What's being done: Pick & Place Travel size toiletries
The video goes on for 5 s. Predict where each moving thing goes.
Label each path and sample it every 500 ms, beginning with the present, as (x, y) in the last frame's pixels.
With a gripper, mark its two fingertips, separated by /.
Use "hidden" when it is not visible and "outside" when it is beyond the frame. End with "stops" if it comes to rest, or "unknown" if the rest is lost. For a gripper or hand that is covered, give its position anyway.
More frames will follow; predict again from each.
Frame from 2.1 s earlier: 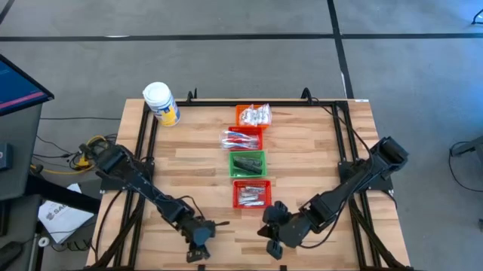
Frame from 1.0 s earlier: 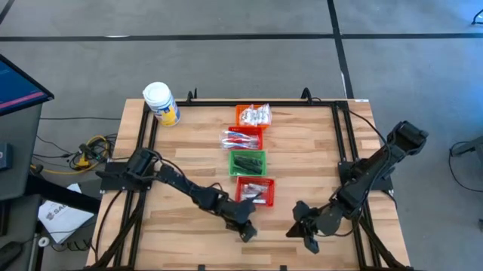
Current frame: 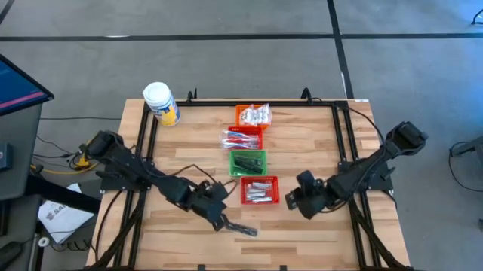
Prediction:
red basket of small tubes: (260, 190) (253, 191) (242, 192) (241, 192) (240, 192) (241, 192) (244, 190) stops
robot's left gripper: (227, 207)/(227, 208) (206, 207)/(206, 207) (205, 210)/(205, 210) (208, 198)/(208, 198) (215, 195)/(215, 195) (221, 201)/(221, 201) (226, 196)/(226, 196) (217, 217)/(217, 218) (224, 229)/(224, 229) (228, 228)/(228, 228) (230, 219)/(230, 219)
robot's right gripper: (291, 192)/(291, 192) (277, 194)/(277, 194) (260, 199)/(260, 199) (272, 195)/(272, 195) (273, 195)/(273, 195) (266, 207)/(266, 207) (266, 210)/(266, 210) (262, 223)/(262, 223) (259, 235)/(259, 235) (250, 244)/(250, 244) (251, 237)/(251, 237)

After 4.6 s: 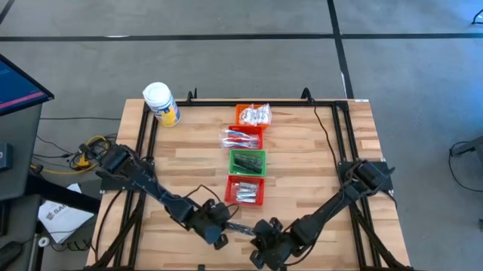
robot's left gripper: (229, 226)/(229, 226) (228, 220)/(228, 220) (223, 232)/(223, 232) (223, 233)/(224, 233) (225, 234)/(225, 234) (228, 233)/(228, 233) (227, 236)/(228, 236) (224, 234)/(224, 234) stops
robot's right gripper: (251, 241)/(251, 241) (251, 237)/(251, 237) (253, 238)/(253, 238) (251, 239)/(251, 239) (249, 244)/(251, 236) (251, 247)/(253, 234) (251, 246)/(251, 233) (252, 244)/(251, 232) (254, 241)/(253, 229) (252, 237)/(251, 229) (252, 237)/(252, 236)

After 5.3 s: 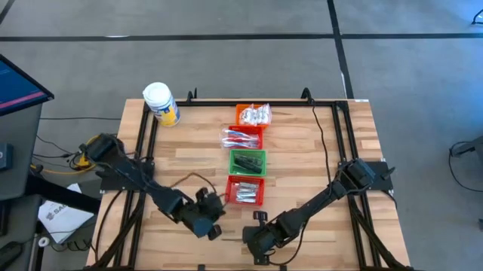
black comb in clear wrapper: (237, 240) (232, 228) (238, 211) (236, 186) (239, 161) (244, 153) (247, 156) (249, 159) (249, 161) stops
robot's left gripper: (225, 215)/(225, 215) (220, 192)/(220, 192) (207, 185)/(207, 185) (208, 179)/(208, 179) (210, 157)/(210, 157) (212, 144)/(212, 144) (213, 140)/(213, 140) stops
robot's right gripper: (249, 239)/(249, 239) (244, 228)/(244, 228) (248, 214)/(248, 214) (245, 184)/(245, 184) (246, 156)/(246, 156) (251, 151)/(251, 151) (253, 160)/(253, 160) (256, 165)/(256, 165) (257, 169)/(258, 169) (256, 170)/(257, 168) (251, 167)/(252, 164)

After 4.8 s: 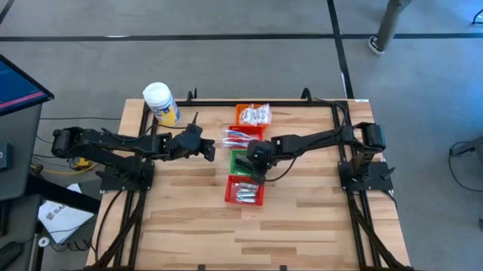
robot's left gripper: (214, 141)/(214, 141) (214, 141)/(214, 141) (214, 141)/(214, 141) (214, 138)/(215, 138) (215, 136)/(215, 136) (215, 136)/(215, 136) (215, 136)/(215, 136) (214, 133)/(214, 133) (196, 118)/(196, 118) (185, 131)/(185, 131) (182, 138)/(182, 139)
robot's right gripper: (254, 169)/(255, 167) (252, 163)/(253, 160) (258, 162)/(259, 159) (273, 161)/(274, 159) (287, 158)/(288, 156) (296, 158)/(297, 156) (305, 160)/(306, 158) stops

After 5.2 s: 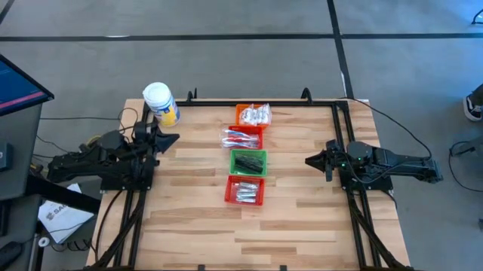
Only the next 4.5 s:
robot's left gripper: (181, 136)/(181, 136) (181, 135)/(181, 135) (187, 148)/(187, 148) (190, 158)/(190, 158) stops

